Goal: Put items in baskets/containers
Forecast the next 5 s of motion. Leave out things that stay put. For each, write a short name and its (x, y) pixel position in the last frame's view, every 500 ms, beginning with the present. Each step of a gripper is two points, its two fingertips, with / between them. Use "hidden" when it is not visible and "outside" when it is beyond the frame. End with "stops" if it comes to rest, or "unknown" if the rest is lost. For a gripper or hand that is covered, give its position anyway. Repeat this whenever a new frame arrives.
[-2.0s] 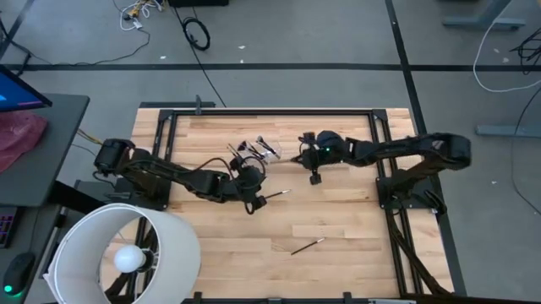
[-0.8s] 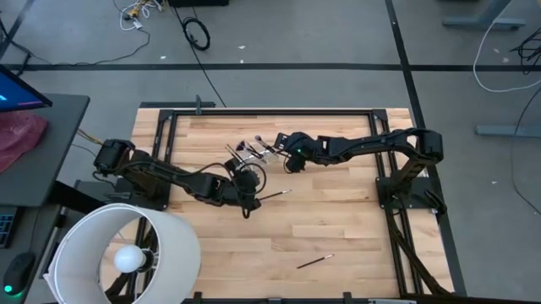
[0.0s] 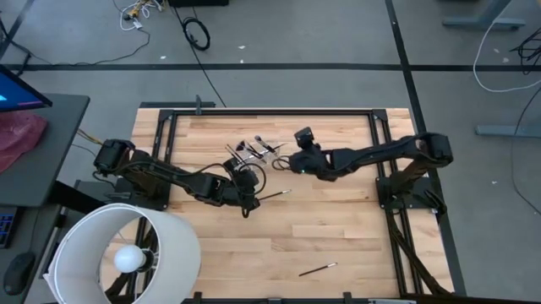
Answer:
thin black makeup brush: (318, 269) (317, 267) (318, 267) (318, 267) (318, 267) (317, 267) (318, 268) (318, 267) (318, 267) (315, 265) (304, 239)
robot's left gripper: (255, 175)/(256, 178) (255, 175)/(256, 178) (255, 175)/(257, 177) (257, 174)/(258, 176) (257, 173)/(258, 176) (270, 185)/(271, 188) (271, 196)/(272, 199) (269, 206)/(270, 209) (269, 213)/(270, 217) (277, 236)/(277, 240) (284, 231)/(283, 239)
robot's right gripper: (302, 138)/(300, 133) (312, 168)/(311, 163) (310, 201)/(309, 196) (310, 213)/(308, 205) (317, 253)/(312, 242) (319, 271)/(314, 260) (315, 272)/(312, 261) (313, 274)/(310, 263) (311, 269)/(309, 260) (307, 265)/(307, 264) (295, 240)/(295, 240)

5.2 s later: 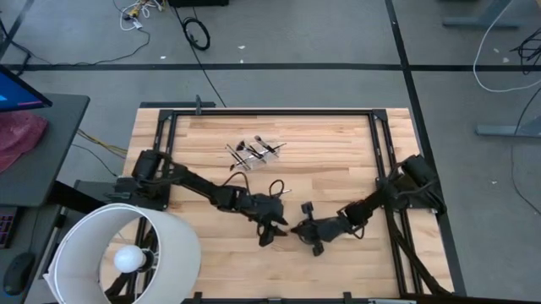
thin black makeup brush: (300, 228) (295, 221) (293, 220) (293, 216) (293, 213) (294, 204) (296, 178) (298, 172) stops
robot's left gripper: (287, 226)/(286, 236) (285, 220)/(286, 229) (283, 219)/(284, 228) (283, 222)/(284, 225) (283, 223)/(283, 224) (286, 208)/(286, 210) (285, 178)/(286, 180) (290, 175)/(290, 177) stops
robot's right gripper: (292, 232)/(292, 231) (288, 224)/(288, 223) (285, 223)/(285, 222) (285, 222)/(285, 222) (285, 221)/(284, 218) (292, 208)/(295, 200) (320, 187)/(322, 179) (312, 181)/(312, 170) (302, 183)/(302, 169) (300, 179)/(301, 166) (303, 175)/(303, 162)

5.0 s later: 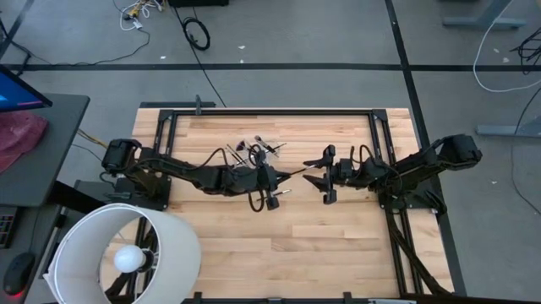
thin black makeup brush: (299, 171) (299, 173) (298, 171) (296, 153) (263, 152) (254, 153) stops
robot's left gripper: (290, 175)/(290, 176) (289, 175)/(290, 177) (286, 174)/(287, 181) (259, 152)/(262, 157) (258, 151)/(262, 156) (254, 153)/(257, 158) (254, 153)/(257, 157) (261, 168)/(263, 174) (262, 172)/(264, 177) (262, 167)/(264, 173) (261, 164)/(263, 169)
robot's right gripper: (303, 175)/(303, 162) (304, 171)/(304, 168) (302, 171)/(302, 170) (297, 148)/(297, 147) (262, 145)/(263, 145) (258, 147)/(258, 146) (257, 150)/(260, 144) (277, 158)/(279, 149) (290, 183)/(290, 175) (285, 195)/(284, 187) (283, 198)/(282, 188)

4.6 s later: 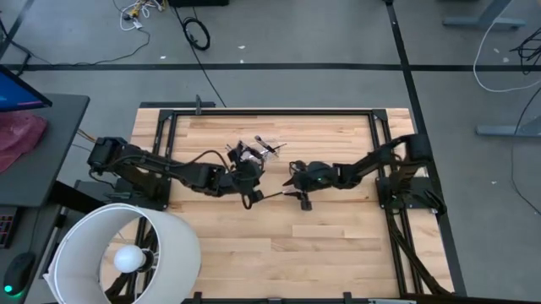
thin black makeup brush: (274, 195) (274, 193) (274, 191) (274, 191) (275, 193) (275, 195) (275, 195) (275, 195) (275, 194) (274, 194) (268, 175)
robot's left gripper: (261, 165)/(264, 171) (261, 164)/(263, 169) (268, 185)/(270, 190) (271, 188)/(272, 193) (272, 185)/(274, 195) (273, 189)/(275, 198) (276, 189)/(278, 197) (275, 191)/(277, 200) (275, 194)/(275, 197) (275, 195)/(275, 197) (267, 177)/(268, 177)
robot's right gripper: (284, 195)/(283, 186) (283, 197)/(282, 189) (281, 194)/(281, 194) (280, 194)/(280, 193) (279, 194)/(279, 193) (279, 196)/(278, 196) (278, 196)/(278, 195) (278, 195)/(277, 195) (277, 195)/(277, 194) (275, 193)/(274, 190) (277, 183)/(276, 178)

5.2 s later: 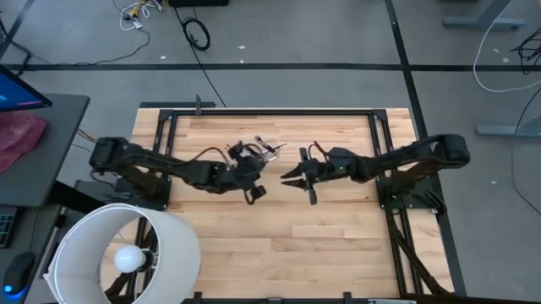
thin black makeup brush: (264, 165) (266, 174) (268, 179) (269, 182) (269, 182) (269, 173) (261, 159) (248, 159) (245, 160) stops
lamp with white shade: (124, 258) (124, 258) (124, 258) (124, 258) (124, 258) (124, 258) (124, 258) (124, 258) (124, 258) (124, 259) (127, 246)
robot's left gripper: (265, 164)/(265, 165) (263, 171)/(264, 173) (270, 179)/(271, 181) (270, 180)/(271, 182) (271, 184)/(272, 186) (262, 172)/(266, 179) (249, 161)/(255, 168) (246, 160)/(253, 166) (246, 160)/(253, 166) (240, 159)/(247, 165) (220, 150)/(225, 159)
robot's right gripper: (281, 183)/(280, 178) (286, 180)/(285, 173) (274, 181)/(273, 173) (274, 179)/(273, 175) (274, 179)/(274, 177) (272, 180)/(272, 179) (261, 158)/(261, 157) (249, 155)/(249, 154) (248, 159)/(249, 155) (252, 162)/(253, 154) (313, 155)/(313, 146)

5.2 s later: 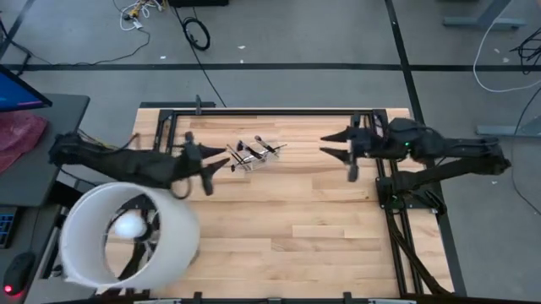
lamp with white shade: (129, 236) (126, 248) stops
robot's left gripper: (225, 150)/(229, 159) (222, 139)/(225, 144) (203, 139)/(204, 141) (198, 137)/(199, 139) (188, 134)/(189, 136) (191, 148)/(192, 150) (204, 158)/(204, 161) stops
robot's right gripper: (320, 149)/(320, 140) (319, 147)/(320, 139) (323, 148)/(326, 140) (323, 140)/(326, 133) (330, 145)/(332, 138) (344, 155)/(344, 148) (337, 164)/(337, 157) stops

